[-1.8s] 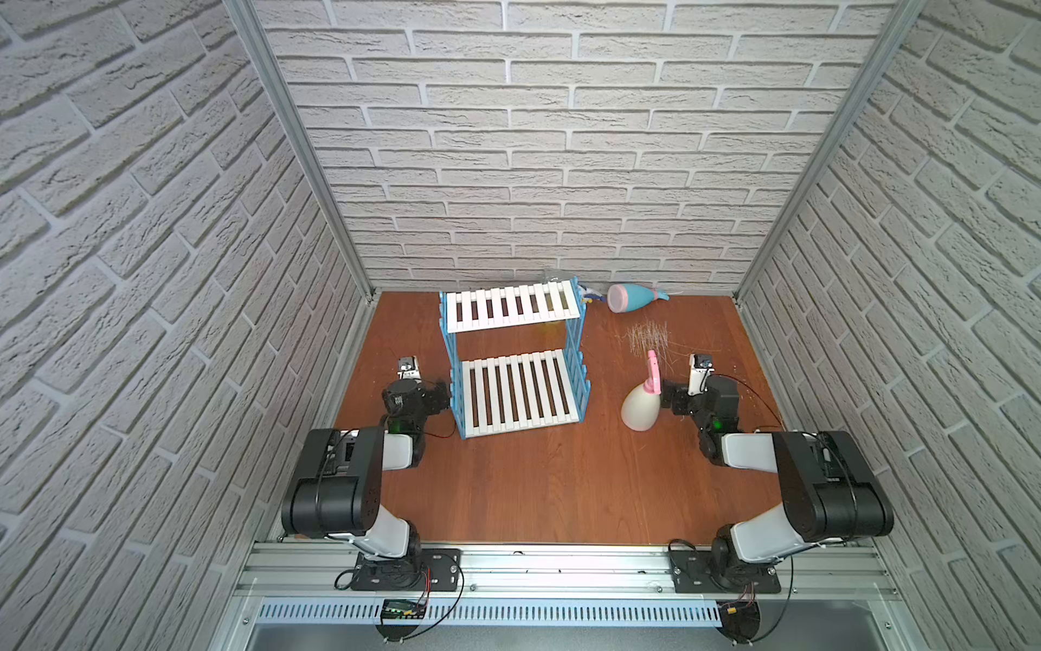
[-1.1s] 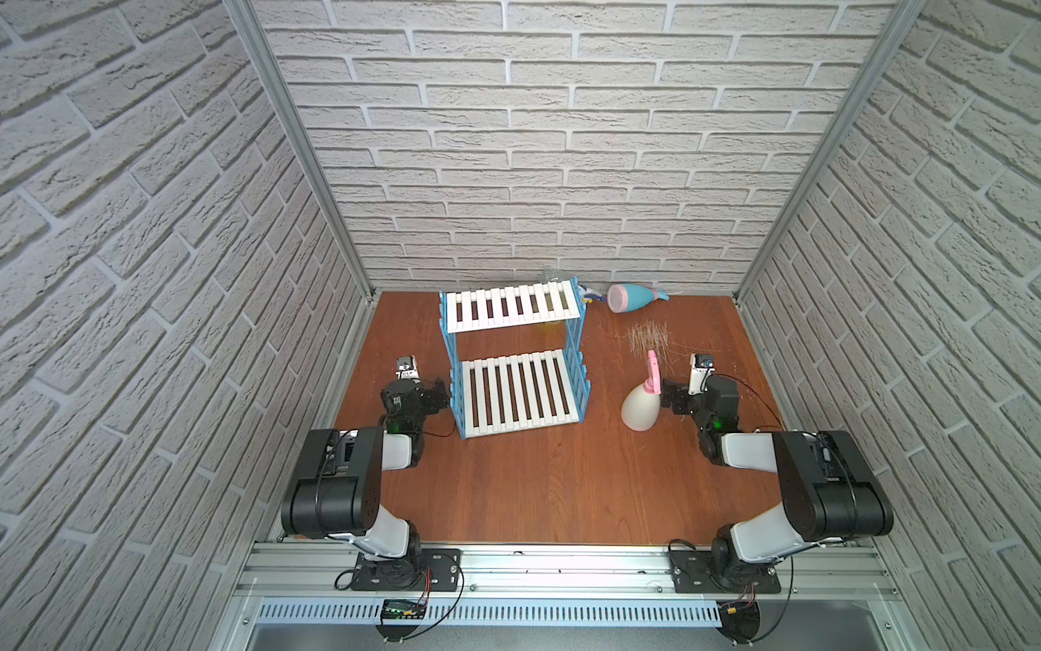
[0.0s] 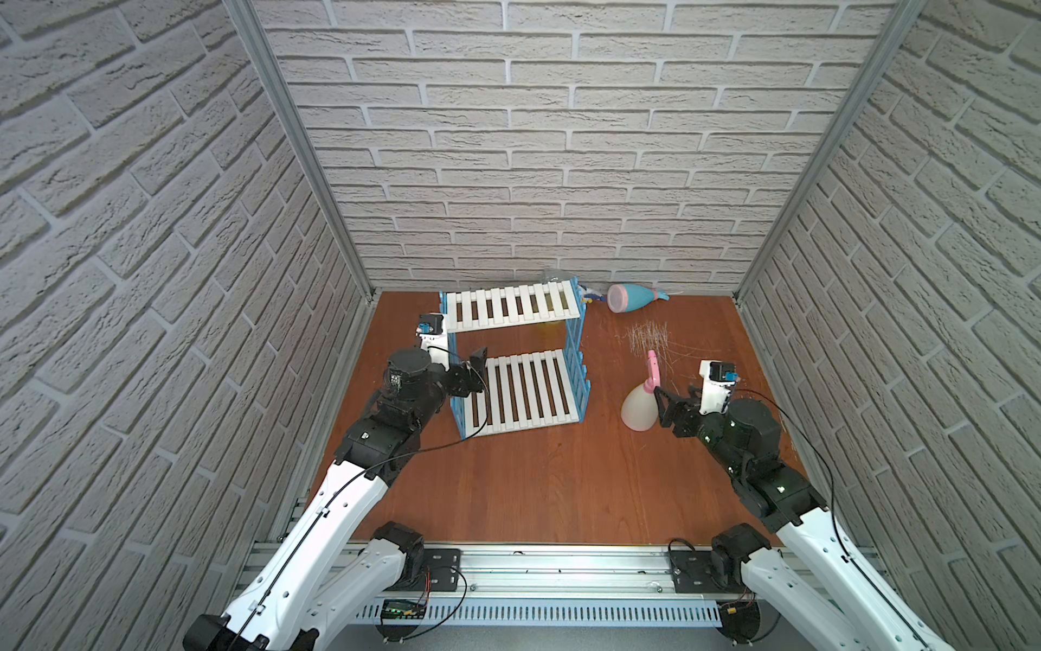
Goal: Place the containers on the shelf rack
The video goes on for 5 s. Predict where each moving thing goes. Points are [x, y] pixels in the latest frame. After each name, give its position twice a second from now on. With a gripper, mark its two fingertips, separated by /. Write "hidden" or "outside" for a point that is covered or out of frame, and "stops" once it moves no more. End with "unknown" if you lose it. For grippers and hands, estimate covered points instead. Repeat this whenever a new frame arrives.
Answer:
white spray bottle with pink nozzle: [643, 400] [643, 400] [644, 403] [655, 355] [617, 309] [566, 289] [554, 278] stops
robot's left gripper: [441, 346]/[484, 350] [441, 350]/[481, 359] [445, 352]/[484, 363] [430, 351]/[469, 359] [429, 354]/[469, 365] [435, 367]/[476, 381] [428, 372]/[471, 386] stops
robot's right gripper: [656, 388]/[687, 386] [645, 372]/[667, 371] [652, 372]/[659, 372] [689, 333]/[697, 333] [643, 273]/[651, 272] [569, 234]/[578, 233] [559, 226]/[569, 225] [552, 230]/[561, 229] [560, 225]/[569, 224] [544, 230]/[575, 227] [531, 232]/[579, 227]

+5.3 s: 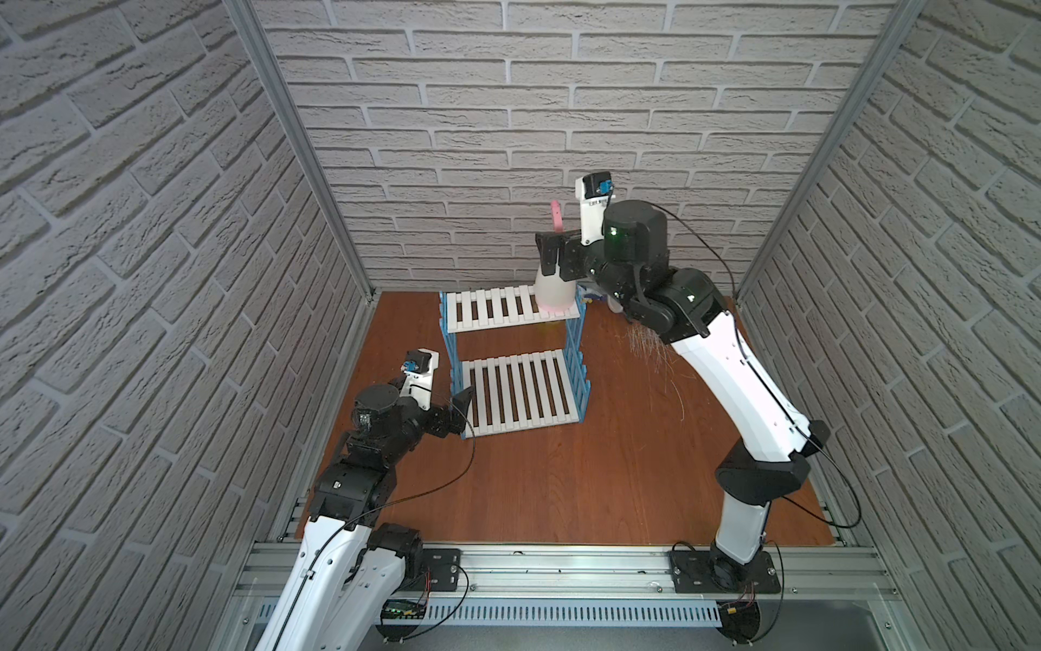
blue spray bottle with pink trigger: [633, 296] [633, 296] [633, 296] [633, 296] [633, 296] [633, 298] [634, 300] [636, 301] [637, 303] [639, 306] [648, 325]
robot's left gripper: [431, 377]/[472, 390] [412, 377]/[458, 387] [399, 384]/[446, 390] [397, 386]/[444, 390] [405, 386]/[451, 392] [410, 387]/[455, 393] stops
robot's right gripper: [539, 235]/[588, 227] [662, 248]/[709, 258] [639, 289]/[668, 311] [625, 279]/[651, 299] [625, 275]/[649, 295] [621, 282]/[646, 301] [622, 287]/[647, 304] [623, 288]/[646, 307] [624, 287]/[644, 310] [625, 292]/[642, 311] [634, 321]/[659, 338]

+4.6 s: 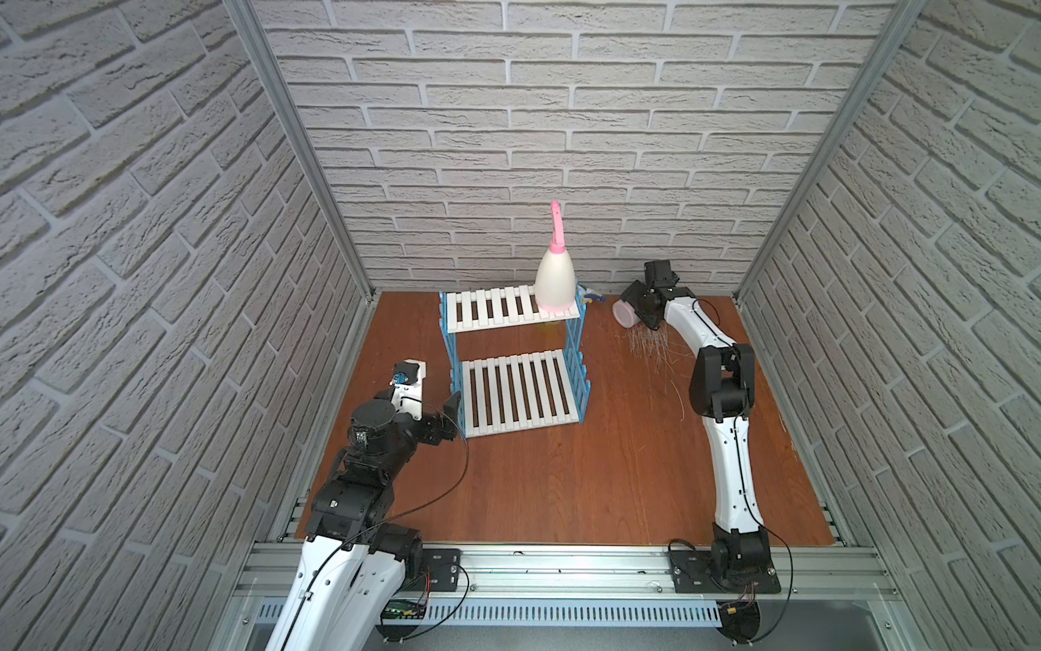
blue spray bottle with pink trigger: [639, 306] [650, 330] [652, 335] [654, 340] [676, 338] [647, 354] [603, 376] [594, 370] [571, 369] [545, 384] [556, 415]
robot's left gripper: [415, 387]/[459, 394] [416, 387]/[460, 395] [418, 387]/[461, 395] [419, 387]/[462, 395] [436, 371]/[475, 371] [521, 344]/[556, 350] [553, 341]/[583, 348] [564, 344]/[573, 346] [554, 343]/[557, 343] [515, 351]/[518, 353] [539, 381]/[541, 384]
robot's right gripper: [627, 296]/[645, 315] [635, 325]/[662, 343] [634, 333]/[663, 350] [637, 341]/[663, 356] [657, 355]/[689, 366] [638, 390]/[674, 382] [586, 411]/[615, 388] [575, 407]/[603, 383] [569, 409]/[600, 379] [583, 413]/[605, 377] [579, 376]/[578, 353]

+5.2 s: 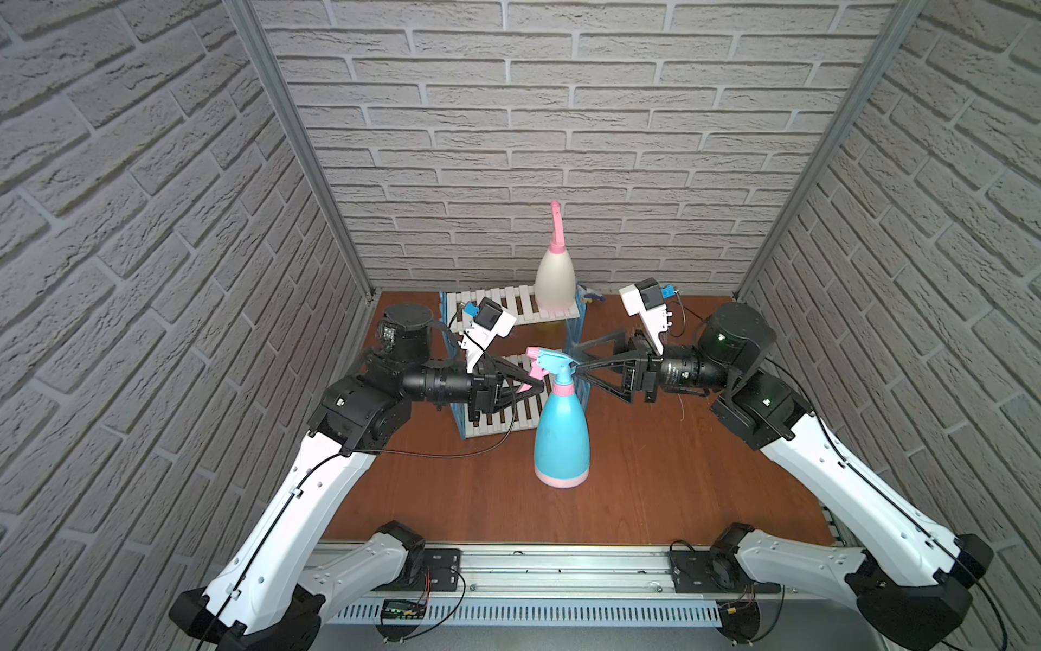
blue spray bottle with pink trigger: [561, 426] [561, 428] [562, 421] [558, 384] [528, 323] [494, 284] [488, 281] stops
robot's left gripper: [540, 383]/[541, 386] [541, 384]/[542, 388] [539, 380]/[542, 385] [467, 363]/[502, 381] [423, 380]/[467, 389] [423, 383]/[467, 391] stops
robot's right gripper: [577, 370]/[574, 350] [573, 370]/[571, 361] [572, 369]/[571, 365] [585, 349]/[587, 343] [531, 278]/[539, 273] [491, 242]/[500, 240] [480, 249]/[488, 247] [479, 247]/[487, 245] [480, 244]/[488, 243] [467, 247]/[501, 241] [453, 256]/[503, 243]

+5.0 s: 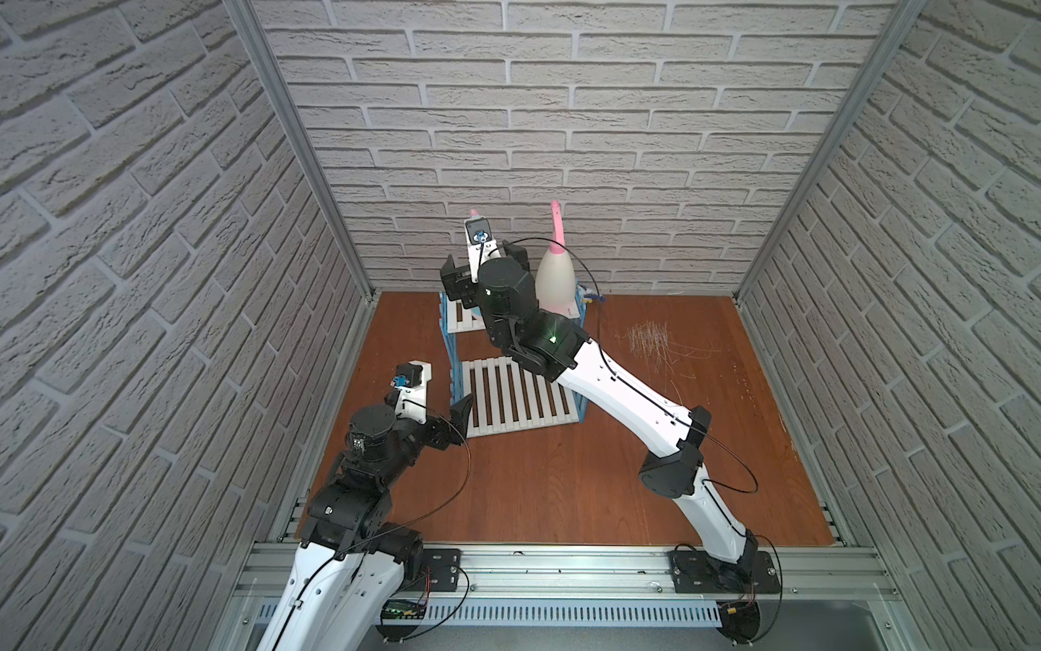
translucent yellow spray bottle: hidden hidden [553, 322] [553, 322] [553, 322] [553, 322] [553, 322] [556, 322] [572, 322] [587, 321] [608, 326]
robot's left gripper: [430, 387]/[472, 396] [425, 385]/[468, 395] [423, 379]/[466, 387] [424, 375]/[467, 381] [423, 371]/[466, 377] [433, 371]/[474, 378] stops
robot's right gripper: [453, 256]/[503, 243] [462, 273]/[516, 245] [611, 282]/[657, 276] [631, 306]/[653, 324] [602, 302]/[618, 312] [578, 307]/[591, 314] [576, 309]/[587, 315] [577, 305]/[586, 310] [583, 303]/[588, 307] [598, 312]/[601, 314] [639, 337]/[642, 340]

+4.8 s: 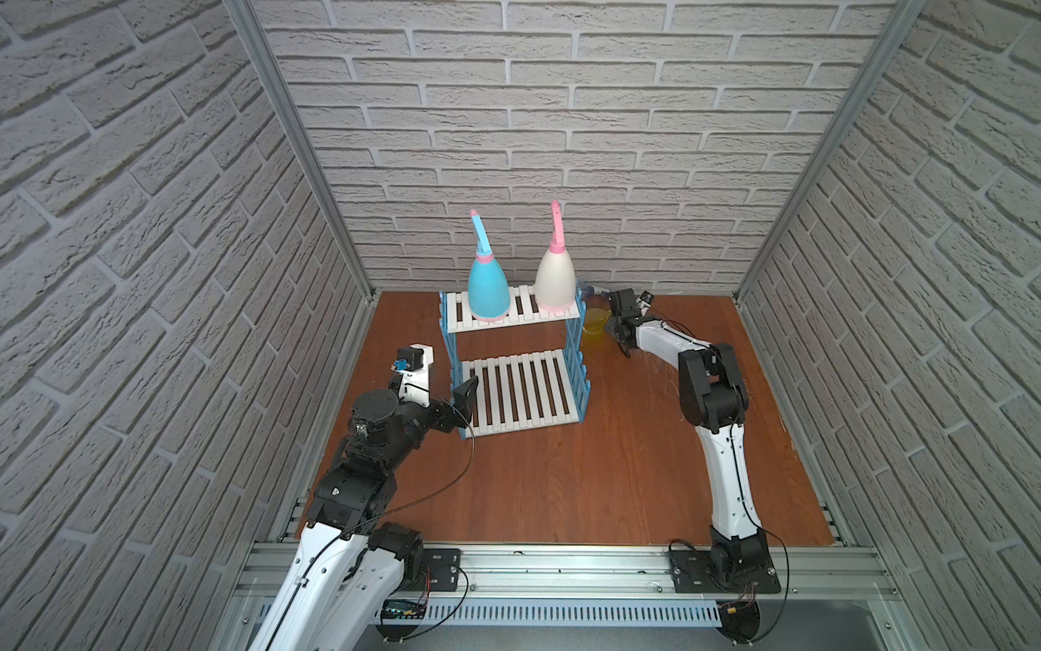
translucent yellow spray bottle: [597, 321] [626, 333] [646, 350] [633, 386] [615, 408] [600, 409] [597, 407] [586, 408] [569, 410] [537, 400] [504, 389]
robot's left gripper: [435, 370]/[477, 379] [445, 370]/[485, 380] [515, 357]/[552, 377] [567, 341]/[603, 356] [579, 345]/[611, 354] [580, 357]/[595, 359] [580, 359]/[586, 360] [579, 362]/[584, 362] [555, 364]/[561, 366] [510, 382]/[517, 385] [494, 372]/[501, 373]
robot's right gripper: [621, 325]/[624, 328] [662, 345]/[666, 347] [683, 334]/[688, 335] [667, 356]/[673, 354] [623, 369]/[627, 365] [607, 365]/[612, 361] [605, 364]/[610, 360] [596, 371]/[622, 348] [615, 380]/[651, 351] [613, 373]/[650, 351] [616, 370]/[654, 350]

